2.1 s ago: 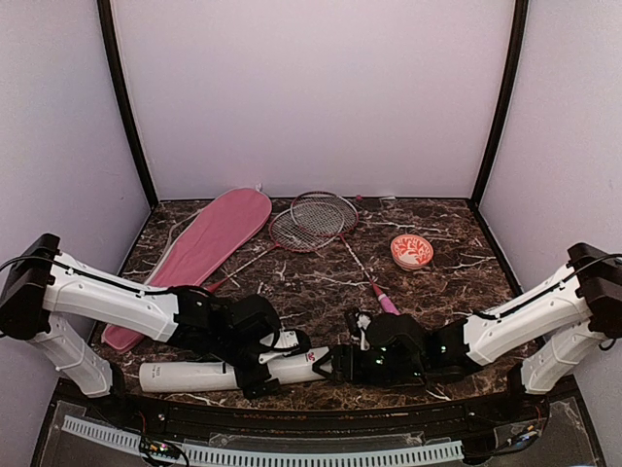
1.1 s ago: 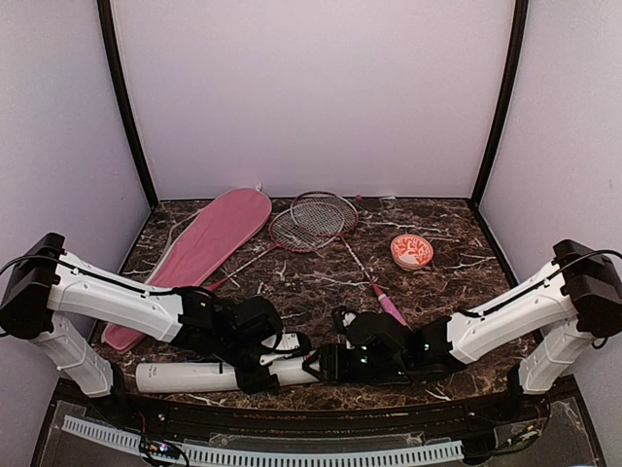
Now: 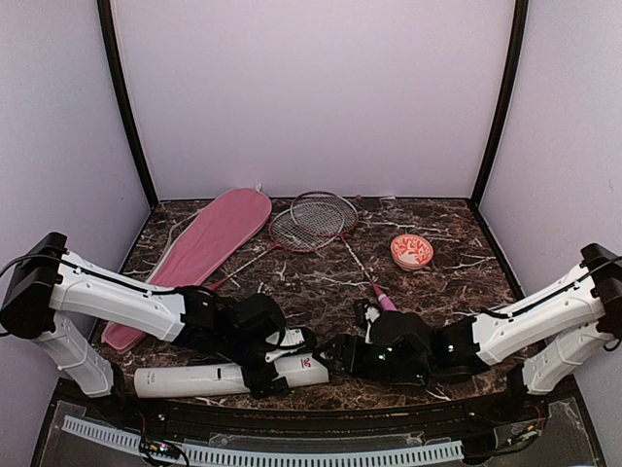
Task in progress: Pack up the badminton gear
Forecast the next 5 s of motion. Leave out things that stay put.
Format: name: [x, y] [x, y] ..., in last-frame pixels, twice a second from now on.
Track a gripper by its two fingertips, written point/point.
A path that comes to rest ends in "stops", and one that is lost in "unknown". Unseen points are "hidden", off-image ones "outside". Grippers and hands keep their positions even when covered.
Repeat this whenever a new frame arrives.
pink racket bag: [197, 255] [197, 255] [197, 255] [197, 255] [197, 255] [197, 255] [196, 256] [195, 256] [195, 256] [194, 256] [184, 253]
robot's left gripper: [277, 358]/[287, 393] [279, 365]/[287, 396] [277, 366]/[284, 394] [284, 336]/[300, 374] [271, 265]/[302, 292] [204, 253]/[236, 261] [206, 270]/[224, 278] [207, 258]/[221, 265] [208, 268]/[218, 273] [202, 268]/[212, 273] [198, 260]/[198, 261]
robot's right gripper: [315, 352]/[338, 360] [311, 362]/[331, 365] [304, 366]/[321, 367] [322, 334]/[354, 336] [368, 272]/[403, 275] [383, 286]/[413, 287] [374, 286]/[401, 290] [369, 281]/[394, 286] [365, 275]/[390, 280] [362, 272]/[385, 279] [361, 271]/[384, 279]

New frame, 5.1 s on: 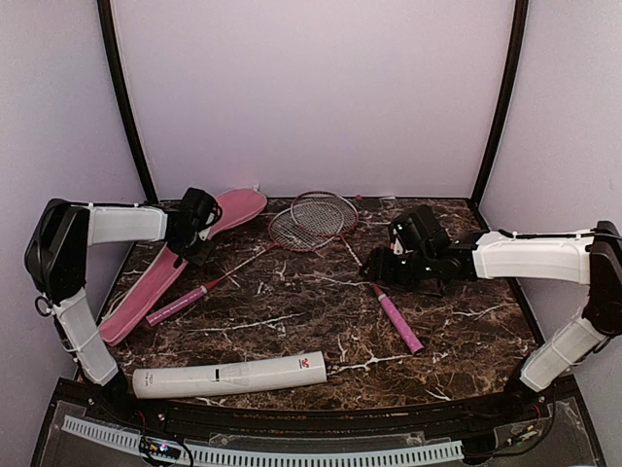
pink racket bag: [183, 253] [204, 203] [240, 223] [256, 231] [262, 250] [251, 265] [256, 273] stops
robot's left gripper: [194, 253]/[195, 253] [198, 190]/[198, 190] [236, 211]/[237, 211] [252, 203]/[253, 203] [246, 228]/[247, 228] [218, 253]/[224, 251] [214, 239]/[231, 243] [274, 299]/[283, 302] [275, 307]/[284, 310] [276, 310]/[285, 314] [286, 312]/[286, 312]
robot's right gripper: [361, 271]/[384, 279] [365, 257]/[388, 265] [365, 259]/[388, 267] [366, 261]/[390, 270] [363, 263]/[385, 272] [361, 265]/[383, 274] [358, 268]/[380, 277] [357, 267]/[379, 276] [362, 269]/[384, 278] stops

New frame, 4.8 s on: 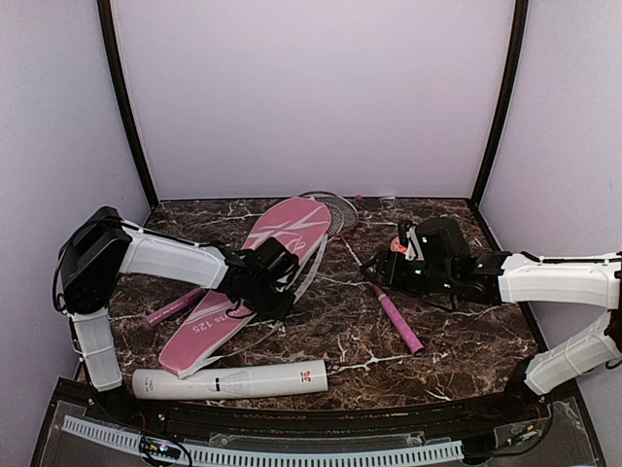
robot's left gripper: [285, 313]/[286, 313] [273, 271]/[274, 271] [225, 276]/[228, 277] [228, 273]/[248, 283] [244, 293]/[257, 306] [245, 298]/[251, 304] [250, 293]/[250, 293] [247, 262]/[247, 262] [250, 267]/[250, 267] [245, 263]/[246, 263] [239, 253]/[239, 254]
robot's right gripper: [362, 269]/[384, 278] [362, 270]/[385, 279] [362, 272]/[385, 280] [362, 272]/[385, 281] [363, 271]/[386, 280] [364, 272]/[387, 280] [374, 286]/[400, 292] [389, 324]/[418, 324] [392, 328]/[418, 327] [386, 329]/[402, 327] [381, 329]/[393, 328]

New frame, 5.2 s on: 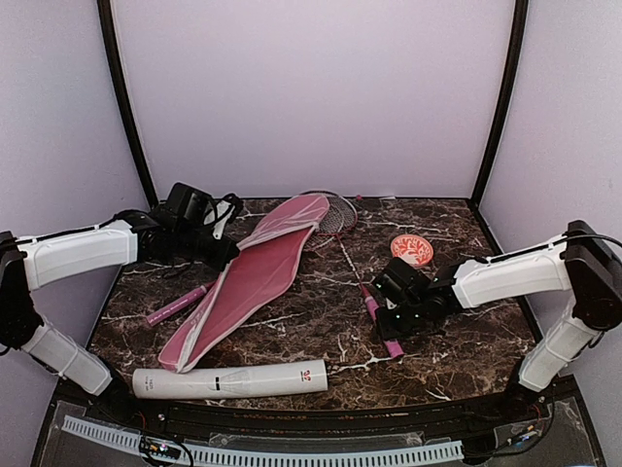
pink racket bag: [245, 272] [218, 262] [191, 257] [184, 258] [195, 261] [213, 267] [229, 275] [246, 285] [263, 289] stops
badminton racket with pink grip: [350, 263] [352, 264] [351, 272] [333, 281] [294, 285] [283, 281] [274, 273] [274, 274] [289, 275] [290, 278] [284, 280]
robot's left gripper: [236, 252]/[237, 252] [208, 236]/[208, 236] [175, 224]/[175, 224] [172, 225]/[173, 225] [189, 227]/[189, 227] [222, 238]/[222, 238] [247, 241]/[247, 241] [261, 261]/[261, 261] [289, 270]/[289, 270] [289, 281]/[290, 281] [289, 282]/[289, 282]
robot's right gripper: [380, 330]/[389, 328] [393, 325]/[403, 323] [410, 340]/[419, 335] [405, 354]/[413, 348] [366, 351]/[374, 345] [343, 348]/[353, 344] [312, 336]/[323, 334] [306, 340]/[317, 337] [337, 332]/[348, 329] [326, 344]/[337, 341] [321, 344]/[332, 340]

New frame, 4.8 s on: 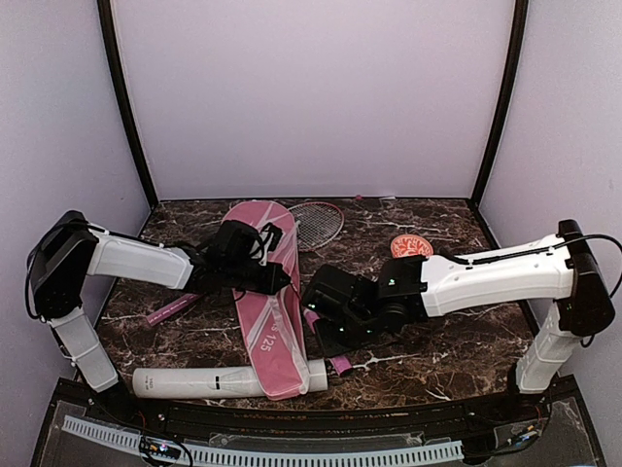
pink racket bag: [265, 290] [266, 291] [265, 291] [264, 292] [266, 294] [267, 296] [264, 298] [259, 300] [256, 299] stops
badminton racket with pink grip: [285, 280] [283, 280] [280, 280] [278, 282] [282, 286] [284, 289] [281, 290] [276, 291] stops
robot's left gripper: [290, 282]/[290, 282] [291, 283]/[292, 283] [290, 281]/[290, 281] [290, 286]/[290, 286] [287, 286]/[287, 286] [284, 286]/[284, 286] [283, 286]/[283, 286] [268, 294]/[284, 296] [277, 318]/[293, 319] [275, 329]/[287, 328] [272, 332]/[284, 331]
robot's right gripper: [321, 345]/[331, 342] [324, 339]/[335, 336] [313, 340]/[324, 338] [293, 341]/[311, 339] [300, 336]/[327, 335] [297, 347]/[317, 348] [291, 352]/[304, 354] stops

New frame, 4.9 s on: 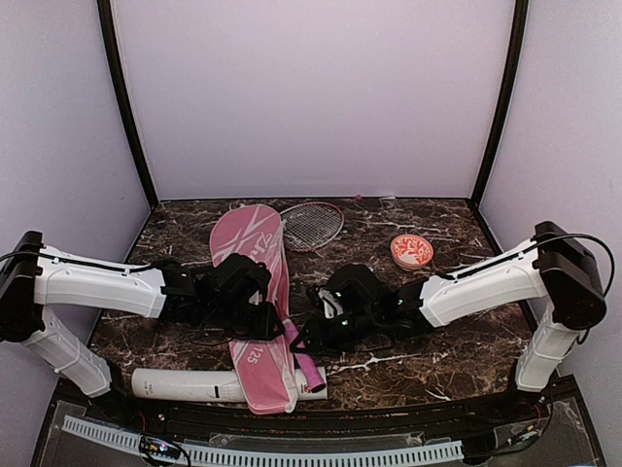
pink racket bag: [255, 297] [256, 296] [258, 295] [255, 295] [253, 295] [249, 288] [244, 278] [252, 283] [263, 289] stops
badminton racket with pink grip: [272, 289] [271, 289] [270, 289] [267, 289] [263, 288] [260, 281] [256, 272] [266, 275] [275, 281] stops
robot's left gripper: [272, 331]/[283, 331] [278, 334]/[281, 334] [282, 321]/[282, 321] [278, 321]/[278, 321] [276, 318]/[276, 318] [274, 312]/[274, 312] [270, 305]/[270, 305] [288, 314]/[288, 314] [294, 314]/[294, 314] [295, 315]/[295, 315] [290, 319]/[290, 319]
robot's right gripper: [292, 348]/[300, 350] [292, 349]/[300, 351] [289, 348]/[297, 350] [283, 343]/[292, 345] [278, 345]/[286, 347] [273, 341]/[281, 343] [271, 335]/[279, 336] [300, 327]/[309, 329] [302, 341]/[310, 342] [296, 338]/[303, 340] [307, 324]/[314, 327]

